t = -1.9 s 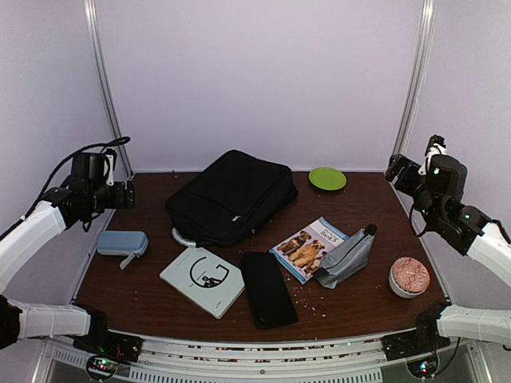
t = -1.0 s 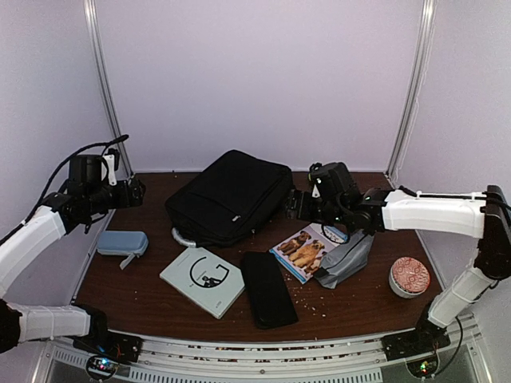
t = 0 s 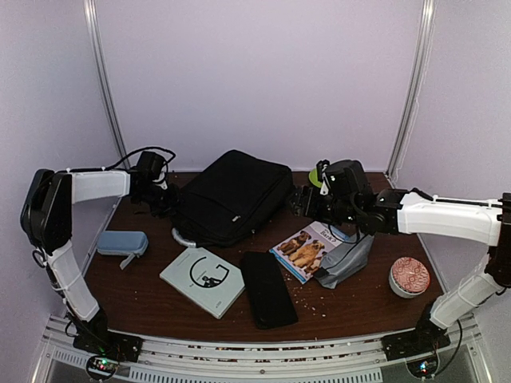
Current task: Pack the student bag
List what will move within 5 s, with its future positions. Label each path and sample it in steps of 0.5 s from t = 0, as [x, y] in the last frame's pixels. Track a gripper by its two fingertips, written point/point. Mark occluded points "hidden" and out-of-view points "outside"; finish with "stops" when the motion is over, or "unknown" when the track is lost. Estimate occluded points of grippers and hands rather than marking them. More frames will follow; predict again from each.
black backpack: [232, 198] [234, 198] [236, 200] [237, 198] [236, 197] [236, 197] [238, 197] [254, 197] [252, 198] [251, 200] [250, 202]
left gripper: [174, 214]/[179, 196] [176, 214]/[182, 198] [178, 220]/[184, 204] [182, 218]/[186, 208] [180, 211]/[184, 204] [180, 211]/[184, 204] [183, 206]/[186, 200] [199, 184]/[202, 179] [207, 185]/[210, 180] [205, 194]/[207, 190] [202, 204]/[204, 199]
right gripper: [291, 211]/[295, 190] [292, 217]/[296, 195] [290, 220]/[294, 201] [287, 212]/[292, 197] [275, 204]/[277, 192] [271, 204]/[273, 196] [274, 206]/[276, 200] [290, 214]/[292, 208] [280, 217]/[282, 211] [280, 220]/[282, 214] [280, 222]/[281, 217]

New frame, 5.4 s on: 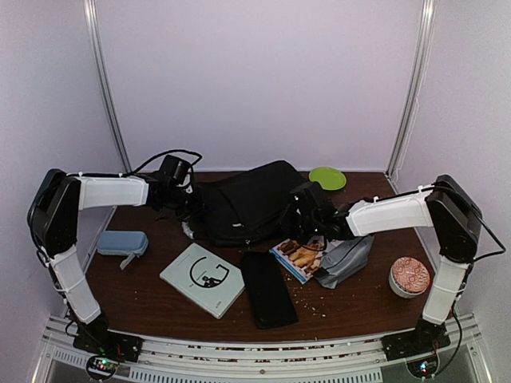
left gripper: [200, 212]/[202, 207] [200, 199]/[203, 191] [200, 186]/[203, 174] [213, 208]/[217, 194] [224, 230]/[226, 217] [225, 232]/[227, 218] [235, 227]/[236, 216] [239, 224]/[240, 215] stops
right gripper: [279, 225]/[281, 219] [283, 218]/[286, 207] [287, 212]/[291, 195] [283, 215]/[287, 197] [277, 221]/[281, 207] [275, 221]/[277, 213] [272, 216]/[273, 210] [268, 212]/[270, 207] stops

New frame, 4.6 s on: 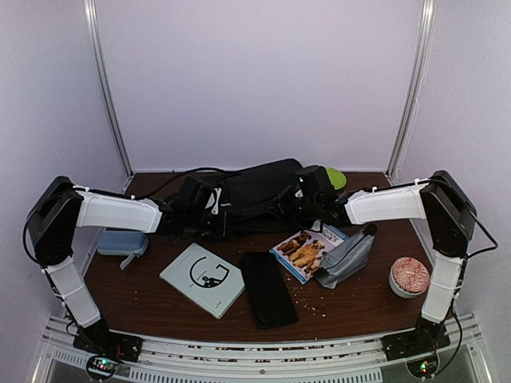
left gripper: [239, 223]/[240, 219] [239, 223]/[240, 219] [237, 228]/[237, 223] [225, 237]/[226, 232] [217, 241]/[217, 236] [214, 243]/[215, 238] [215, 243]/[216, 239] [216, 245]/[217, 240] [218, 248]/[219, 243] stops
right gripper: [268, 211]/[270, 206] [269, 212]/[271, 207] [272, 215]/[273, 210] [278, 216]/[279, 212] [284, 209]/[286, 203] [273, 214]/[276, 200] [245, 234]/[246, 218] [232, 236]/[227, 221] [227, 243]/[224, 231] [233, 240]/[232, 232] [245, 237]/[244, 231]

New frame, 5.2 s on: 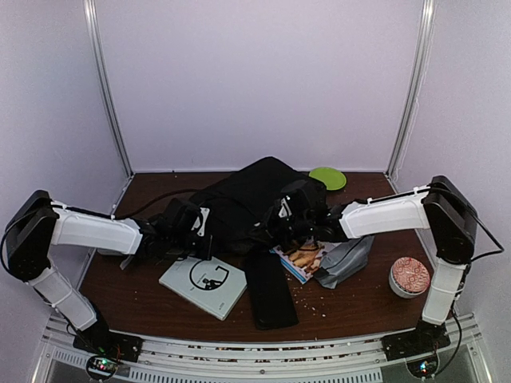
black backpack: [255, 207] [257, 205] [258, 204] [260, 203] [258, 208] [258, 210] [259, 210] [258, 210] [252, 209] [246, 208] [243, 207]
pale green book with letter G: [205, 283] [205, 283] [205, 283] [205, 283] [205, 283] [205, 283] [205, 283] [205, 284] [202, 285] [199, 287] [196, 289]
flat black case: [271, 290] [275, 293] [282, 295] [287, 297] stops
dog picture book: [311, 249] [314, 248] [319, 245] stops
left gripper: [221, 247]/[222, 243] [220, 240]/[221, 235] [215, 234]/[216, 229] [213, 232]/[213, 227] [217, 246]/[218, 241] [228, 255]/[229, 250] [235, 258]/[237, 253] [235, 258]/[237, 253] [231, 257]/[233, 252] [228, 255]/[229, 251] [226, 254]/[227, 249]
right gripper: [250, 236]/[250, 231] [279, 225]/[280, 219] [296, 214]/[297, 209] [308, 207]/[309, 201] [297, 208]/[291, 196] [282, 225]/[274, 210] [274, 239]/[268, 227] [274, 243]/[272, 235] [271, 233]/[270, 226] [269, 223]/[268, 216] [273, 209]/[272, 203]

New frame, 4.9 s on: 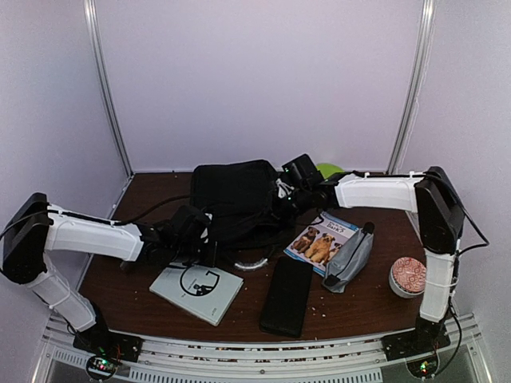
black backpack: [241, 207] [250, 204] [253, 203] [255, 203] [258, 203] [260, 204] stops
left gripper: [224, 255]/[225, 250] [224, 244]/[225, 239] [218, 238]/[219, 233] [214, 233]/[215, 226] [210, 227]/[212, 215] [215, 213]/[218, 199] [230, 206]/[233, 193] [256, 227]/[267, 214] [268, 242]/[278, 231] [271, 244]/[282, 235] [265, 240]/[273, 233]
right gripper: [267, 214]/[267, 208] [292, 199]/[292, 193] [298, 201]/[297, 196] [300, 202]/[299, 196] [301, 201]/[300, 196] [299, 200]/[298, 195] [296, 200]/[295, 193] [316, 209]/[316, 194] [322, 222]/[323, 208] stops

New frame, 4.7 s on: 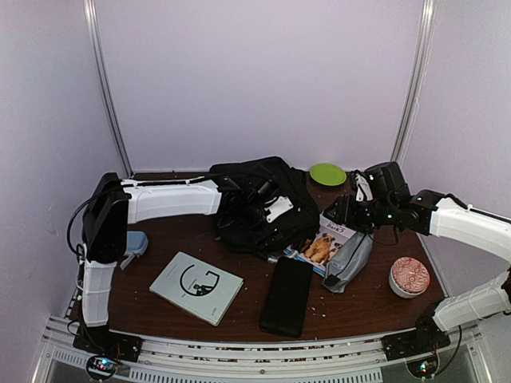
black backpack: [264, 205] [261, 205] [256, 206] [244, 210] [227, 214] [221, 212] stops
left gripper: [271, 244]/[282, 235] [262, 238]/[268, 232] [250, 229]/[255, 224] [236, 219]/[240, 214] [226, 215]/[229, 210] [226, 209]/[228, 205] [228, 210]/[230, 202] [225, 220]/[228, 199] [219, 225]/[223, 205] [221, 225]/[230, 206] [240, 243]/[252, 231]
right gripper: [324, 219]/[326, 205] [321, 218]/[324, 204] [310, 213]/[311, 199] [289, 201]/[286, 189] [270, 186]/[266, 177] [287, 188]/[283, 178] [325, 220]/[327, 207] [339, 217]/[342, 201] [347, 240]/[350, 224] [356, 246]/[359, 235] [357, 243]/[360, 235]

